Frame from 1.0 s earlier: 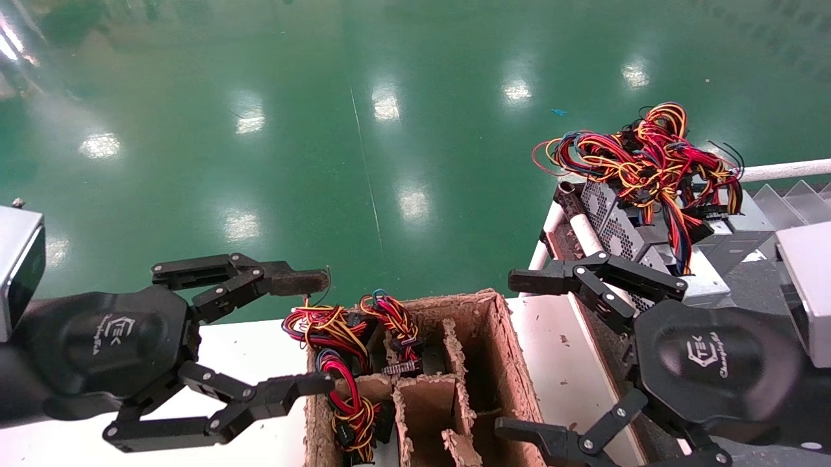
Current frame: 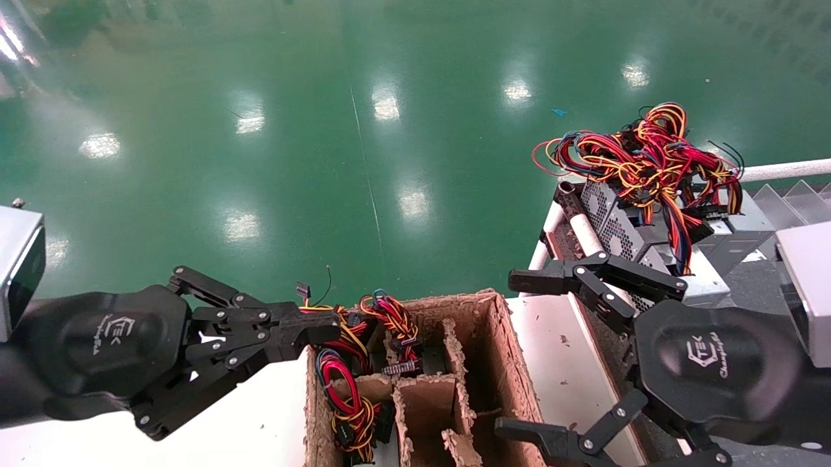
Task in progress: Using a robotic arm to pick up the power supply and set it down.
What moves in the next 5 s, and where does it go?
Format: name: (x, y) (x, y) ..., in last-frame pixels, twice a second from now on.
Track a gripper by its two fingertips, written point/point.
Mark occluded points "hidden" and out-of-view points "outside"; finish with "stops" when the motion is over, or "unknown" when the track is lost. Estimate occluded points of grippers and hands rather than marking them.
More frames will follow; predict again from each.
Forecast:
grey power supply with coloured cables: (365, 444) (365, 444) (365, 444) (365, 444) (365, 444) (365, 443) (412, 372) (470, 284) (605, 217) (791, 164) (804, 196)
robot's left gripper: (326, 288)/(326, 274) (326, 284)/(326, 277) (325, 294)/(325, 268) (317, 323)/(317, 245) (303, 347)/(304, 229) (298, 353)/(300, 225) stops
robot's right gripper: (502, 428)/(507, 317) (452, 426)/(465, 341) (372, 440)/(391, 368) (333, 442)/(355, 379) (321, 425)/(339, 382) (321, 402)/(329, 386) (330, 353)/(333, 348) (425, 202)/(427, 198) outside outside outside

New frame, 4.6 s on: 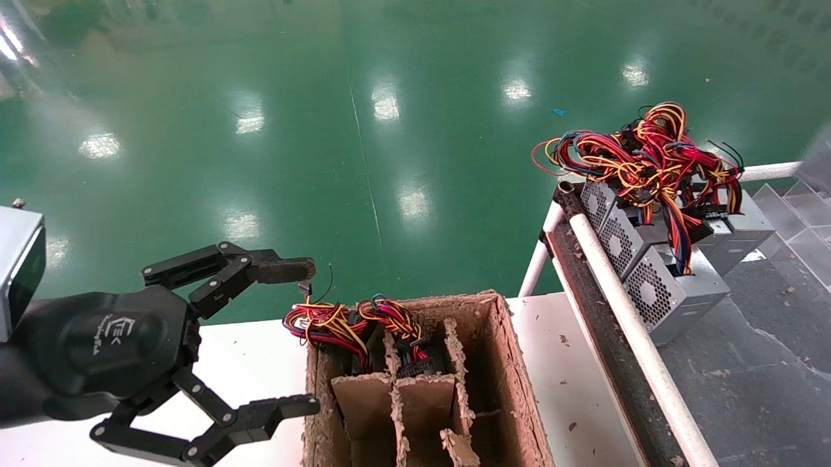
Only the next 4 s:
grey power supply with coloured cables: (828, 153) (798, 206) (768, 260) (746, 290) (736, 285) (726, 281) stops
robot's right gripper: outside outside outside (789, 179)/(792, 177) (766, 174)/(769, 170) (757, 171)/(770, 158) (706, 186)/(731, 153) (640, 229)/(664, 176) (577, 292)/(593, 221)

